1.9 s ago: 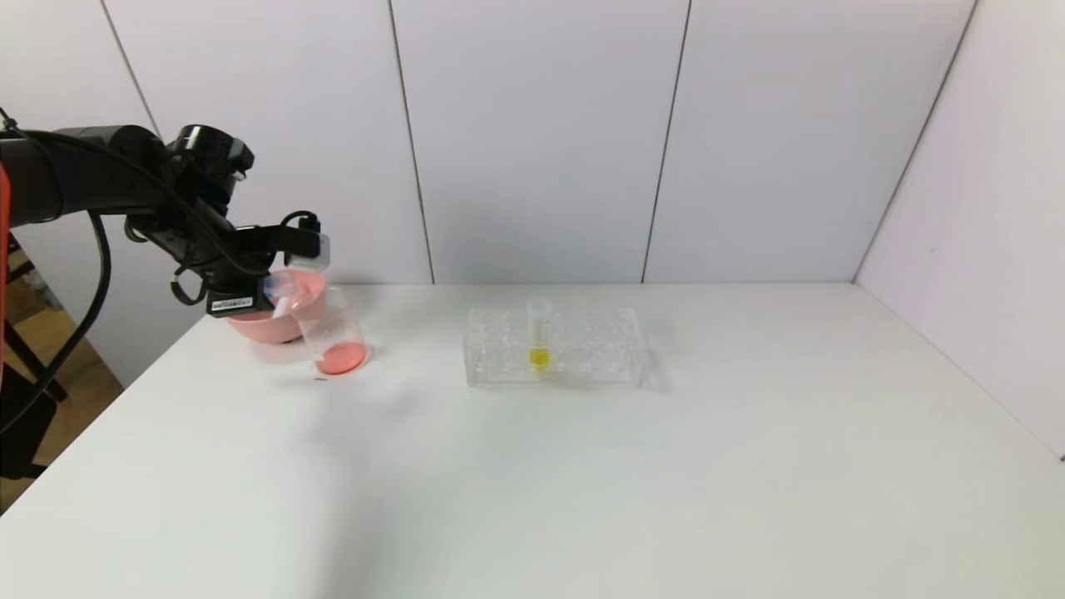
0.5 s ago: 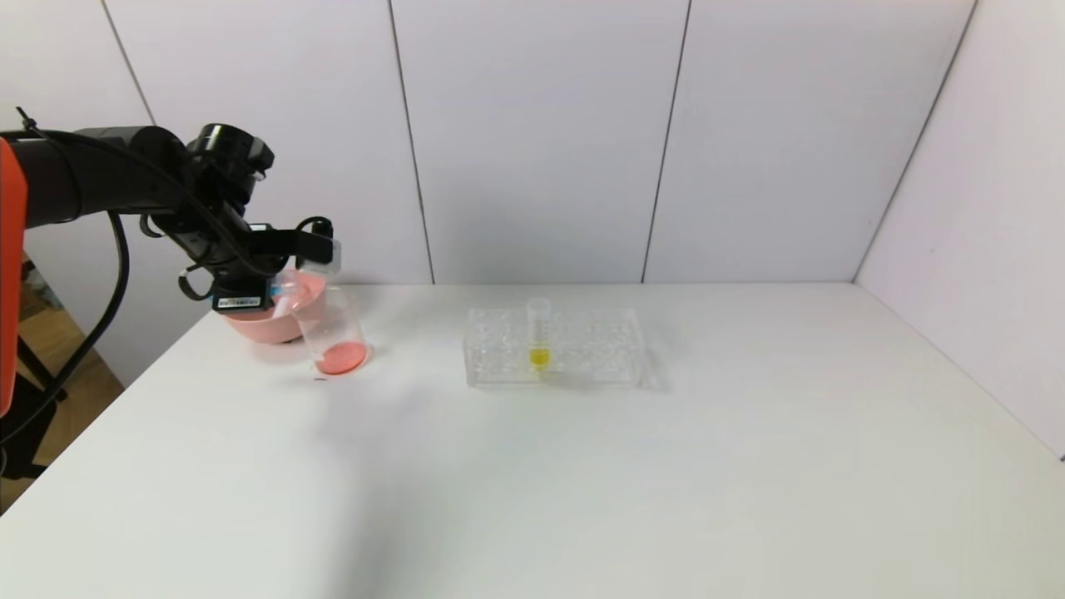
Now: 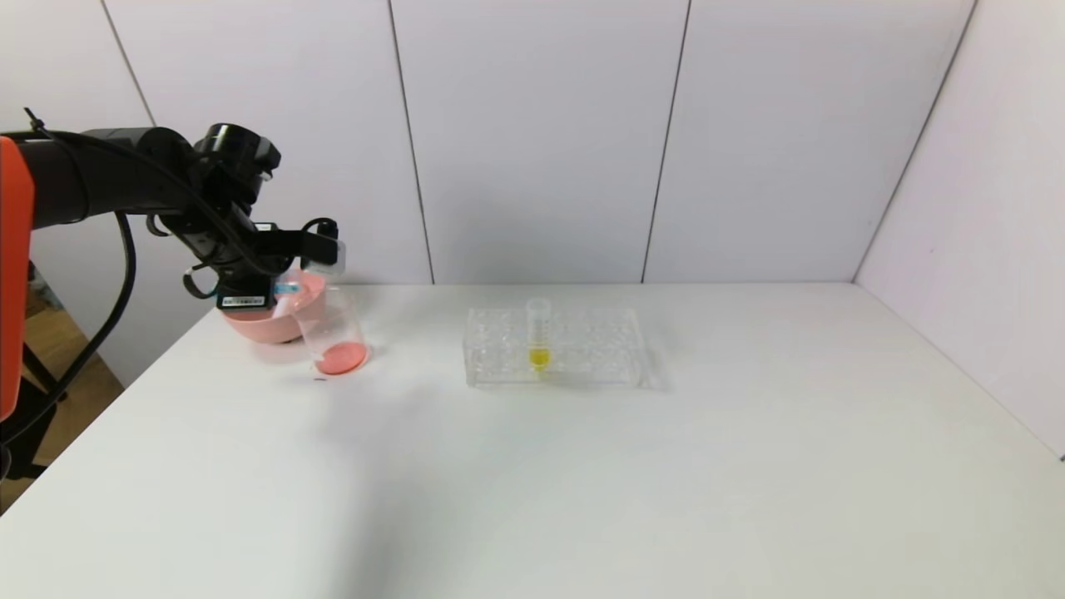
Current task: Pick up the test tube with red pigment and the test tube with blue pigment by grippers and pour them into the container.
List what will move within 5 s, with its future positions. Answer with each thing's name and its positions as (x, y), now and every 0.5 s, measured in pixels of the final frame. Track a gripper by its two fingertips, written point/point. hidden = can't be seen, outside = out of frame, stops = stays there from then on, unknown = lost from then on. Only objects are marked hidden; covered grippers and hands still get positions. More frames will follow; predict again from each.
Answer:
test tube with blue pigment: (256, 286) (256, 285) (258, 282) (260, 279) (261, 278) (260, 275) (258, 272) (259, 270) (256, 258) (251, 245) (242, 217)
robot's left gripper: (273, 282)/(272, 297) (274, 279)/(273, 295) (275, 278)/(273, 294) (274, 275)/(272, 291) (276, 272)/(274, 288) (268, 269)/(266, 285) (265, 263)/(262, 279) (267, 260)/(262, 276) (266, 259)/(262, 275) (273, 245)/(275, 262) (249, 205)/(266, 216)

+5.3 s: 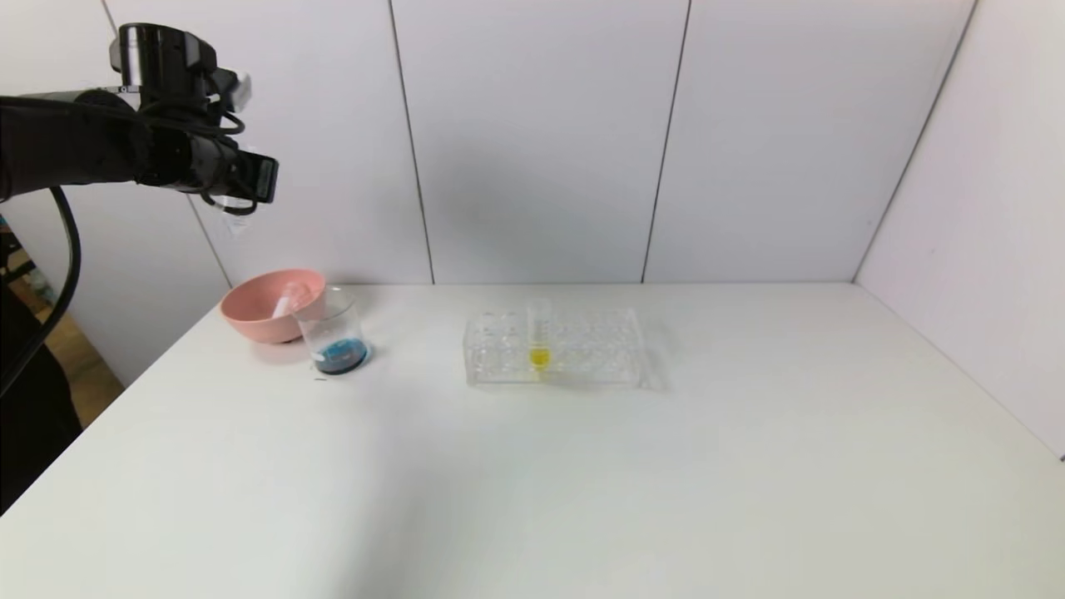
test tube with blue pigment: (235, 191) (230, 190) (240, 235) (250, 273) (256, 288) (257, 290) (261, 291) stops
robot's left gripper: (237, 177)/(257, 182) (220, 172)/(240, 174) (236, 215)/(254, 215) (253, 262)/(270, 262) (244, 282)/(261, 282) (238, 283)/(260, 283) (215, 281)/(280, 280) (189, 242)/(268, 245) (104, 146)/(218, 165) outside/(70, 244) outside

